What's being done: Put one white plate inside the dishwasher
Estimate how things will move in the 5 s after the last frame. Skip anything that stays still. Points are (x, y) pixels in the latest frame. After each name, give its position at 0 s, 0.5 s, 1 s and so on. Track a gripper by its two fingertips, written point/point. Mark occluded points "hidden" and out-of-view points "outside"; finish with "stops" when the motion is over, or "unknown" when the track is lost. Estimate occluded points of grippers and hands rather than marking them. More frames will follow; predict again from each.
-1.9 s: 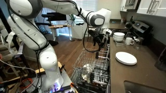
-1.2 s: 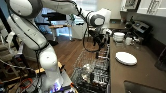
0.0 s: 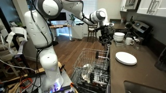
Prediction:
gripper: (111, 45)/(103, 46) (120, 44)/(112, 47) (122, 42)/(114, 45) (122, 43)/(114, 46) (123, 48)/(116, 50) (124, 48)/(118, 50) (124, 49)/(118, 51) (124, 50)/(118, 52) stops

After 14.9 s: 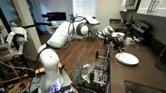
gripper: (124, 51)/(120, 53) (124, 51)/(120, 53) (123, 53)/(120, 54) (122, 54)/(121, 54) (121, 54)/(121, 54) (121, 53)/(120, 53) (120, 52)/(119, 52) (120, 51)/(119, 51) (120, 51)/(119, 51) (120, 50)/(119, 51) (122, 49)/(117, 51)

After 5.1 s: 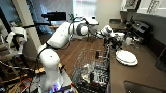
gripper: (122, 50)/(117, 51) (121, 51)/(118, 52) (120, 52)/(119, 52) (120, 52)/(120, 52) (119, 52)/(119, 52) (118, 51)/(117, 51) (118, 49)/(117, 49) (119, 48)/(118, 49) (121, 47)/(117, 49) (122, 48)/(118, 51) (122, 48)/(118, 51)

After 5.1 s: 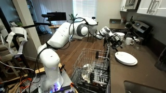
gripper: (122, 48)/(118, 51) (121, 50)/(119, 52) (121, 51)/(118, 53) (120, 52)/(119, 53) (120, 52)/(119, 52) (119, 52)/(119, 52) (117, 51)/(117, 51) stops

